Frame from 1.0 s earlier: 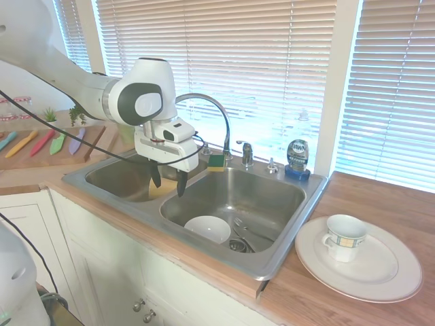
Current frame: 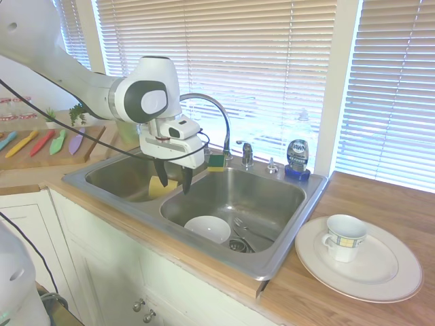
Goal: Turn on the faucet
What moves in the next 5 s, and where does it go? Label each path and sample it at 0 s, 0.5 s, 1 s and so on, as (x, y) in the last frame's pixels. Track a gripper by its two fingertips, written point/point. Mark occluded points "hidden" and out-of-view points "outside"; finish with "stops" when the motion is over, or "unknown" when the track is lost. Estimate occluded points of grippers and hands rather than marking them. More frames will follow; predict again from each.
gripper: (188, 194)/(167, 186) (186, 191)/(172, 186) (182, 190)/(180, 189) (211, 175)/(211, 175) (231, 158)/(231, 158) (238, 150)/(238, 150) (246, 142)/(246, 142) (245, 134)/(245, 134) (244, 145)/(244, 145) (233, 162)/(233, 162) (210, 175)/(210, 175)

